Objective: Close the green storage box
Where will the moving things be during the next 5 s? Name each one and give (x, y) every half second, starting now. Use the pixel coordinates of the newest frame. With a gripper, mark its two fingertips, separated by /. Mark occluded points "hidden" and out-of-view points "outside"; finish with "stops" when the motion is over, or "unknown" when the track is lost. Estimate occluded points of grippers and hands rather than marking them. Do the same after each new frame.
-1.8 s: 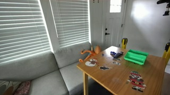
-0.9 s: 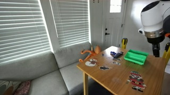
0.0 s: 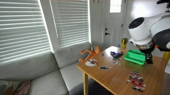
green storage box: (136, 57) (136, 57) (136, 57) (136, 57) (135, 56) (134, 56) (133, 55) (133, 54) (133, 53) stops
gripper: (150, 52)/(151, 62) (146, 54)/(148, 64) (144, 53)/(145, 63) (141, 54)/(143, 64) (139, 52)/(141, 62) (137, 51)/(139, 61) (136, 49)/(138, 59) (136, 47)/(137, 56) (136, 45)/(136, 54) (135, 44)/(135, 53) (136, 43)/(135, 51)

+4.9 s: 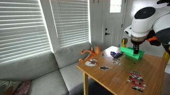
green storage box: (133, 53) (133, 52) (133, 52) (133, 51) (133, 51) (133, 50) (133, 50) stops
gripper: (135, 43)/(135, 52) (137, 42)/(136, 50) (138, 41)/(137, 49) (139, 40)/(138, 48) (140, 39)/(138, 47) (141, 38)/(138, 46) (142, 38)/(140, 45) (143, 38)/(141, 45) (144, 37)/(141, 44) (145, 38)/(142, 44) (146, 37)/(143, 43)

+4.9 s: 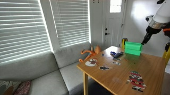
gripper: (146, 37)/(143, 43) (147, 37)/(144, 43) (147, 37)/(144, 43) (148, 37)/(145, 42) (148, 36)/(144, 41) (147, 36)/(144, 41) (147, 38)/(143, 43) (149, 40)/(145, 45) (148, 40)/(145, 45) (146, 37)/(143, 41) (150, 30)/(146, 33)

